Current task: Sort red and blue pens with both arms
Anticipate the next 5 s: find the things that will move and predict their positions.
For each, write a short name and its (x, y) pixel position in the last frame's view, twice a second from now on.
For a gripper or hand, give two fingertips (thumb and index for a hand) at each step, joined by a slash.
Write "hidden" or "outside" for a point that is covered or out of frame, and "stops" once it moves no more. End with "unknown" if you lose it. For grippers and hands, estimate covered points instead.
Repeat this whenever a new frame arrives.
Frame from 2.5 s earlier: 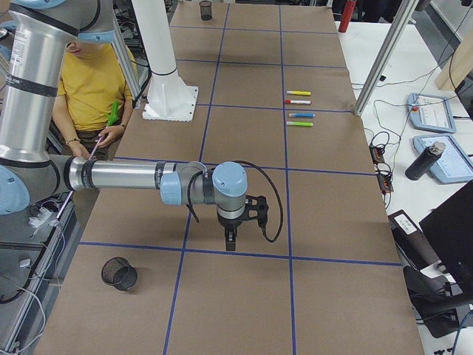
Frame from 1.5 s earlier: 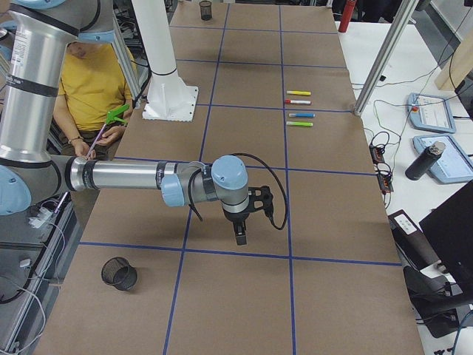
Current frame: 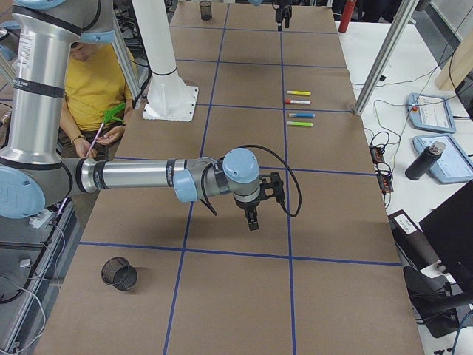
white marker with red cap: (298, 102) (298, 102) (298, 102) (298, 102) (298, 102) (298, 102) (298, 102) (298, 103) (299, 102) (297, 91) (293, 70)
right gripper: (280, 31)/(287, 28) (286, 54)/(290, 51) (291, 76)/(292, 73) (290, 87)/(291, 84) (289, 99)/(290, 96) (288, 103)/(288, 100) (286, 104)/(287, 101) (286, 104)/(286, 101) (287, 102)/(287, 100) (286, 91)/(286, 88) (281, 71)/(282, 69)
hand on the left: (95, 152)/(90, 158) (96, 152)/(91, 158) (97, 153)/(92, 157) (97, 152)/(92, 157) (97, 151)/(92, 157) (91, 118)/(86, 121) (80, 68)/(76, 65) (79, 49)/(75, 45) (80, 47)/(76, 43) (82, 70)/(78, 68) (86, 114)/(81, 115)
hand on the right: (103, 136)/(97, 142) (103, 136)/(97, 143) (102, 137)/(97, 143) (101, 134)/(97, 139) (100, 131)/(97, 135) (100, 128)/(97, 132) (101, 126)/(97, 131) (101, 125)/(98, 131) (101, 125)/(98, 131) (102, 126)/(98, 133) (102, 127)/(97, 135)

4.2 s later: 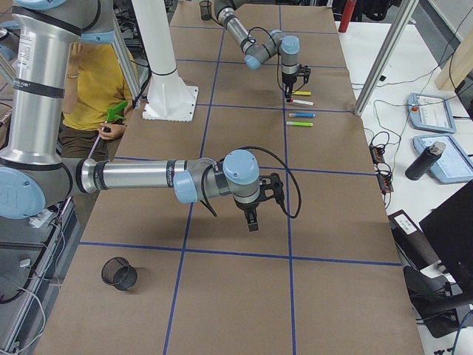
white marker with red cap: (300, 102) (295, 81) (290, 60) hidden hidden hidden hidden hidden hidden hidden hidden
right gripper: (288, 101)/(288, 99) (284, 81)/(284, 79) (279, 62)/(280, 59) outside outside outside outside outside outside outside outside
hand on the left: (81, 47)/(77, 43) (84, 91)/(80, 90) (87, 134)/(83, 137) (89, 154)/(85, 159) stops

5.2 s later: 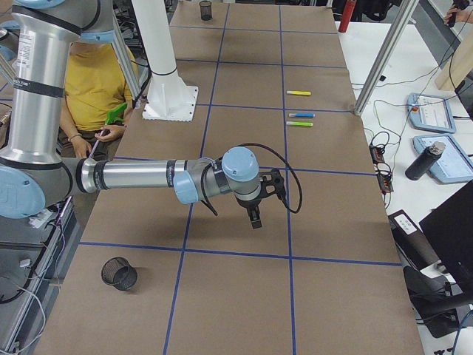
left gripper: (257, 228)/(256, 222) (258, 227)/(257, 221) (258, 227)/(257, 221) (258, 227)/(257, 221) (258, 226)/(258, 220) (259, 226)/(258, 220) (261, 225)/(260, 219) (262, 224)/(262, 218) (266, 223)/(266, 217) (271, 221)/(271, 215) (275, 215)/(274, 209)

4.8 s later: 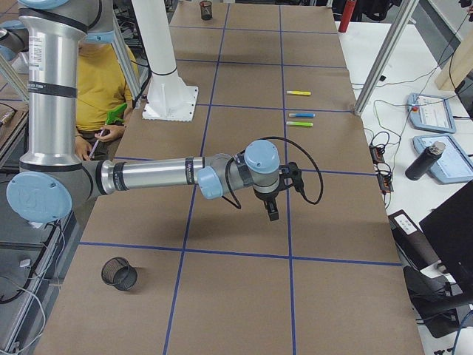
left gripper: (274, 220)/(273, 214) (277, 208)/(276, 202) (279, 193)/(279, 188) (288, 152)/(288, 147) (289, 139)/(289, 135) (291, 127)/(291, 123) (292, 115)/(292, 111) (291, 116)/(291, 113) stops

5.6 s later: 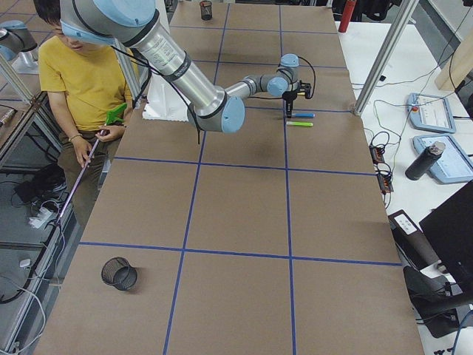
blue pen: (302, 115) (304, 108) (306, 100) (309, 97) (312, 111) (313, 141) (287, 178) (240, 212) (197, 237) (162, 247) (143, 248)
left gripper: (289, 118)/(289, 115) (291, 109)/(291, 107) (294, 101)/(294, 99) (296, 99)/(296, 97) (296, 113)/(296, 110) (295, 146)/(295, 142) (267, 184)/(268, 180) (216, 217)/(218, 212) (174, 238)/(176, 233) (147, 237)/(148, 232) (133, 232)/(134, 227)
hand on the left: (92, 153)/(89, 162) (92, 153)/(89, 162) (92, 153)/(89, 162) (92, 153)/(89, 162) (92, 153)/(89, 162) (92, 153)/(89, 162) (92, 152)/(88, 161) (92, 151)/(88, 160) (88, 143)/(83, 149) (78, 121)/(71, 121) (73, 92)/(68, 88)

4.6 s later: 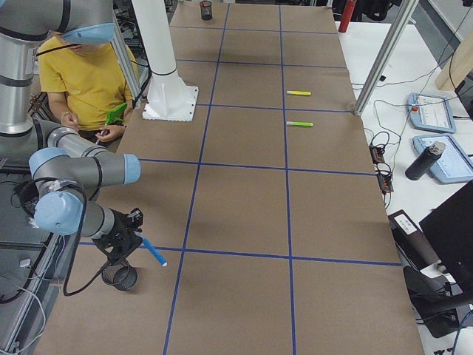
blue pen: (152, 250) (139, 247) (128, 245) (126, 246) (120, 246) (114, 252) (110, 259) (111, 261) (115, 266) (120, 271) (120, 271)
left gripper: (139, 237)/(140, 231) (131, 230)/(132, 226) (124, 225)/(124, 221) (123, 228)/(123, 223) (117, 228)/(117, 223) (112, 233)/(112, 228) (108, 239)/(108, 235) (109, 242)/(109, 237) (111, 244)/(110, 239) (112, 246)/(112, 241) (110, 259)/(110, 253)
hand on the left: (75, 115)/(67, 113) (73, 83)/(68, 79) (71, 53)/(69, 47) (72, 52)/(69, 47) (71, 51)/(68, 47) outside outside (84, 161)/(80, 169) stops

